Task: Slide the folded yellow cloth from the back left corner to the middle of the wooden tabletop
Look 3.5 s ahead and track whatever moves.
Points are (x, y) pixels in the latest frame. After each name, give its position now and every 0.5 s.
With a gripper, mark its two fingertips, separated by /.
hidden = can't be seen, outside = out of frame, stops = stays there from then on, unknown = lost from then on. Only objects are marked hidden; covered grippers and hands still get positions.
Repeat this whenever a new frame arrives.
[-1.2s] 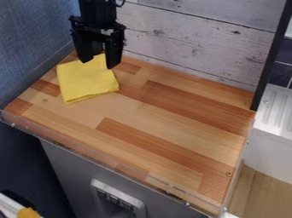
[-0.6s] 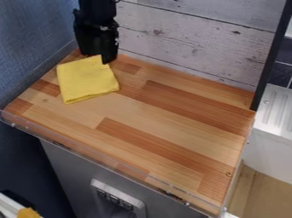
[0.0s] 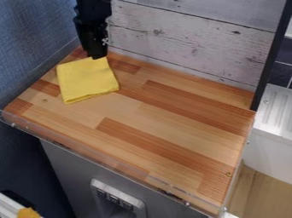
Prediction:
folded yellow cloth: (87, 78) (87, 78) (87, 78) (92, 80) (108, 85) (137, 96) (159, 105) (169, 110)
black robot gripper: (91, 53)/(99, 58) (92, 63)/(95, 65) (90, 72)/(93, 74) (96, 79)/(99, 81) (113, 86)/(117, 88) (142, 96)/(146, 98) (164, 103)/(168, 104) (175, 104)/(179, 106)

